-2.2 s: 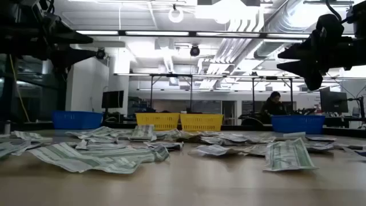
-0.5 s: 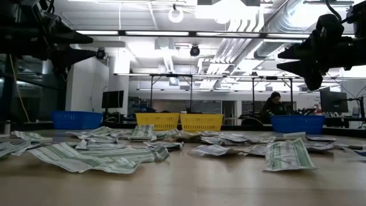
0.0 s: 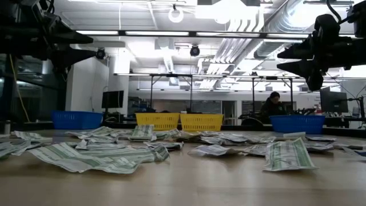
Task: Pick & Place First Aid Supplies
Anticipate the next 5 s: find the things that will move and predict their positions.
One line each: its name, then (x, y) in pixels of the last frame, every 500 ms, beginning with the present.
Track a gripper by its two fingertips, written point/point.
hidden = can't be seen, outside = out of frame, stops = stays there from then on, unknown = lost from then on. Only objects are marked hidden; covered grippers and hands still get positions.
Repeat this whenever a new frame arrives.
small white and blue packet: (321, 138) (321, 138) (321, 138) (321, 138) (321, 138) (321, 138) (323, 138) (322, 133) (299, 107) (295, 98) (289, 100)
robot's right gripper: (277, 57)/(277, 66) (285, 65)/(287, 73) (293, 94)/(298, 97) (319, 116)/(323, 116) (329, 137)/(335, 135) (335, 146)/(342, 144) (337, 146)/(340, 145) (340, 136)/(340, 136) (307, 105)/(307, 105) (301, 96)/(301, 96) (298, 100)/(298, 100)

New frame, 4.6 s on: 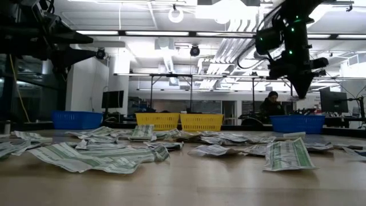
small white and blue packet: (297, 99) (288, 100) (283, 96) (293, 112) hidden hidden hidden hidden hidden hidden hidden
robot's right gripper: (305, 98)/(305, 98) (295, 100)/(295, 100) (289, 97)/(289, 97) (302, 111)/(302, 111) (307, 112)/(309, 112) (306, 117)/(315, 113) (318, 106)/(326, 101) (309, 91)/(317, 91) (321, 114)/(327, 115) (302, 127)/(312, 132) (297, 134)/(307, 141)

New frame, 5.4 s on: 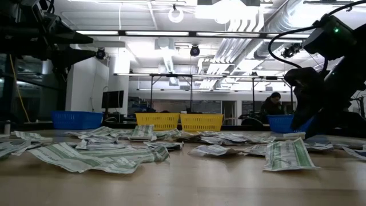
green and white packet: (290, 137) (290, 137) (291, 137) (292, 136) (292, 136) (291, 136) (293, 136) (280, 128) (252, 98) (225, 87) (211, 100)
robot's right gripper: (294, 132)/(303, 140) (296, 133)/(305, 140) (295, 133)/(299, 137) (292, 133)/(294, 135) (288, 130)/(298, 139) (283, 134)/(294, 143) (291, 140)/(293, 142) (283, 134)/(283, 134) (247, 89)/(247, 89) (220, 81)/(220, 81) (204, 94)/(204, 94)

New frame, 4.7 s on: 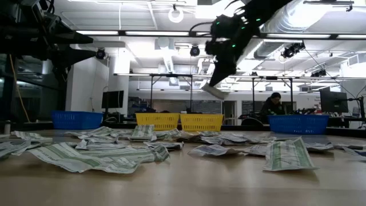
green and white packet: (215, 92) (208, 105) (208, 110) (209, 114) (209, 118) hidden hidden hidden hidden hidden hidden
robot's right gripper: (210, 87)/(210, 87) (203, 100)/(203, 100) (201, 110)/(201, 109) (203, 111)/(203, 111) (206, 113)/(206, 112) (208, 112)/(206, 110) (199, 111)/(198, 109) (181, 106)/(185, 109) (183, 125)/(188, 128) (180, 128)/(184, 131) (178, 129)/(183, 131)

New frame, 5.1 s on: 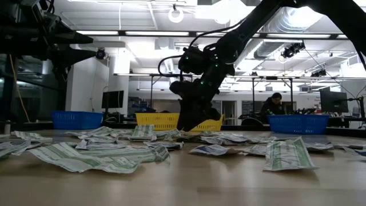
green and white packet: (172, 134) (172, 134) (171, 132) (170, 115) (177, 104) (192, 108) (202, 112) (202, 115) hidden hidden hidden
robot's right gripper: (178, 129)/(183, 131) (181, 131)/(183, 132) (181, 131)/(181, 131) (175, 109)/(175, 109) (195, 84)/(195, 84) (207, 98)/(207, 98) (209, 105)/(209, 105) (210, 107)/(210, 107) (206, 105)/(209, 106) (212, 117)/(215, 119) (209, 124)/(214, 126)

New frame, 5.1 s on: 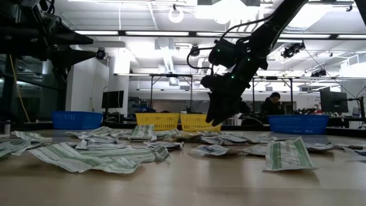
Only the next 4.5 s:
green and white packet: (209, 134) (209, 134) (209, 134) (209, 134) (209, 134) (208, 133) (209, 117) (210, 102) (211, 116) (211, 131)
robot's right gripper: (207, 122)/(212, 125) (202, 129)/(211, 135) (201, 130)/(210, 137) (204, 133)/(210, 138) (207, 135)/(209, 137) (205, 133)/(205, 133) (205, 103)/(205, 103) (211, 87)/(211, 87) (209, 82)/(209, 82) (211, 95)/(211, 95)

